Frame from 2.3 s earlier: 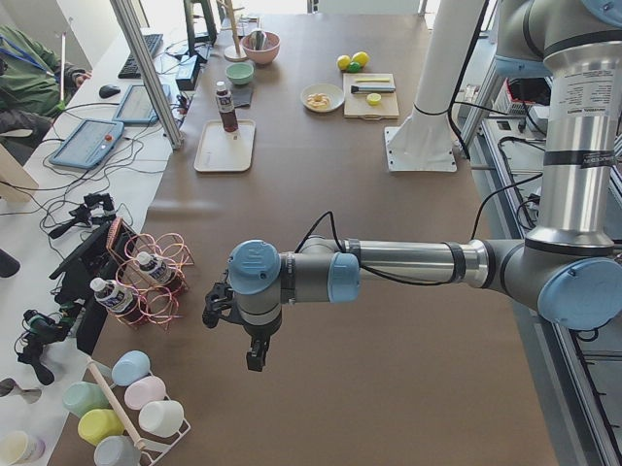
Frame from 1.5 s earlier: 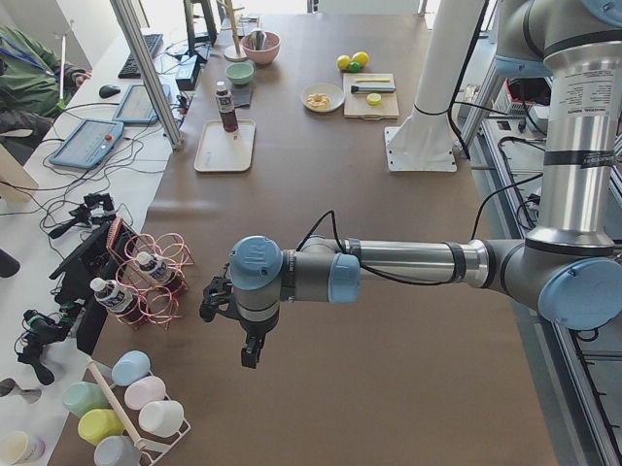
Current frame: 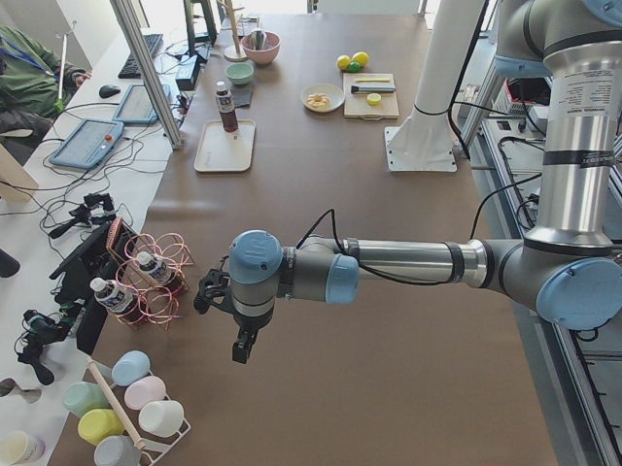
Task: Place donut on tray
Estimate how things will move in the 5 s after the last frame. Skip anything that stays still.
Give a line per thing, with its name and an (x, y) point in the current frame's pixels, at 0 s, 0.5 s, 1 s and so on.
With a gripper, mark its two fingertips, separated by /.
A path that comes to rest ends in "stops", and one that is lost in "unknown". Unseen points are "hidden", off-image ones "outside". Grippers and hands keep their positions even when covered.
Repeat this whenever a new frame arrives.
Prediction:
cream plate: (322, 97) (322, 97) (322, 97) (322, 97) (322, 97) (322, 97) (322, 97) (322, 98) (322, 99) (322, 100) (313, 111)
golden donut: (318, 100) (318, 100) (318, 100) (318, 100) (318, 100) (318, 100) (318, 100) (318, 101) (317, 102) (317, 103) (308, 113)
robot's left gripper: (244, 355)/(259, 318) (239, 350)/(255, 314) (237, 338)/(252, 302) (233, 324)/(248, 288) (232, 321)/(247, 286) (232, 319)/(247, 285) (232, 318)/(247, 283) (234, 317)/(249, 282) (234, 315)/(250, 280) (233, 312)/(248, 277) (230, 290)/(241, 256)
robot's right gripper: (308, 7)/outside (303, 5)/outside (298, 18)/(294, 9) (298, 58)/(295, 50) (301, 75)/(301, 68) (311, 77)/(311, 71) (316, 85)/(316, 79) (318, 87)/(319, 82) (319, 85)/(319, 85) (318, 86)/(318, 86) (311, 96)/(311, 95)

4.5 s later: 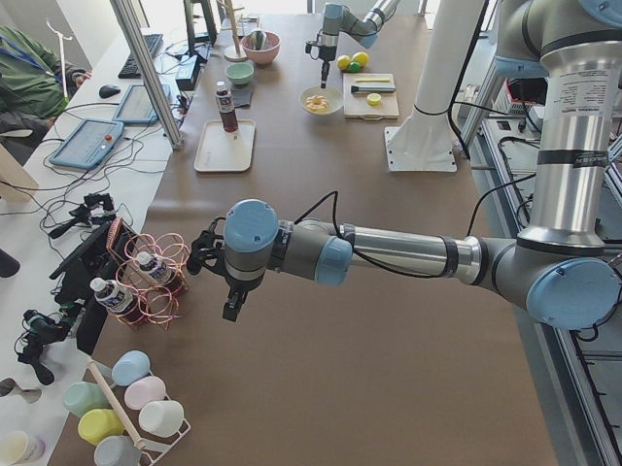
cream plate: (322, 100) (313, 111) (305, 130) (298, 153) (293, 166) (291, 169) stops
golden donut: (317, 103) (308, 113) (301, 132) (294, 155) hidden hidden hidden hidden hidden hidden hidden
robot's left gripper: (233, 312)/(247, 277) (230, 289)/(241, 254) (231, 254)/(239, 222) (247, 225)/(252, 195) (256, 217)/(261, 188) (274, 217)/(278, 191) (282, 209)/(285, 187) (290, 194)/(291, 188) (290, 194)/(290, 193) (289, 198)/(290, 190) (288, 198)/(289, 187)
robot's right gripper: (318, 86)/(318, 86) (311, 96)/(311, 96) (311, 117)/(311, 117) (309, 142)/(309, 142) (303, 152)/(303, 152) stops

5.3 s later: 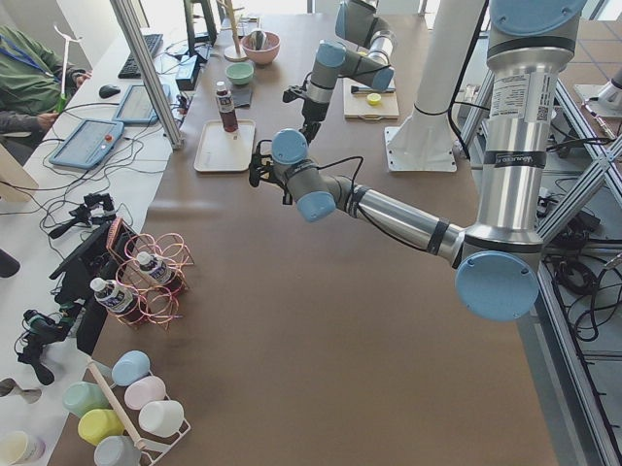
cream plate: (290, 172) (289, 172) (284, 172) (266, 170) (227, 164) (217, 157) (217, 151) (216, 144) (217, 145) (218, 148) (220, 150)
golden donut: hidden hidden hidden hidden (215, 164) (215, 159) (215, 152) (215, 146) (216, 147) (217, 150) (218, 152)
robot's left gripper: (288, 194)/(288, 192) (288, 194)/(288, 193) (285, 197)/(286, 196) (267, 195)/(267, 194) (239, 181)/(239, 180) (226, 174)/(225, 173) (239, 161)/(238, 160) (238, 154)/(238, 154) (231, 161)/(230, 160) (240, 162)/(233, 152) (244, 190)/(233, 169)
robot's right gripper: (300, 151)/(300, 151) (299, 151)/(301, 150) (295, 147)/(303, 139) (288, 127)/(296, 116) (281, 101)/(284, 90) (278, 73)/(276, 63) (279, 42)/(275, 32) (288, 20)/(283, 12) (292, 17)/(287, 9) (299, 12)/(297, 4) (308, 5)/outside

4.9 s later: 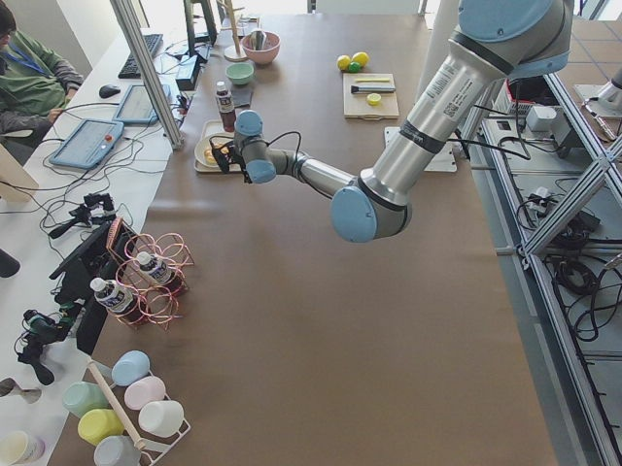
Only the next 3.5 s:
robot's left gripper: (245, 183)/(233, 163) (234, 244)/(230, 219) (227, 324)/(233, 292) (228, 344)/(234, 308) (251, 351)/(255, 314) (248, 342)/(253, 304) (252, 344)/(257, 306) (255, 348)/(260, 310)

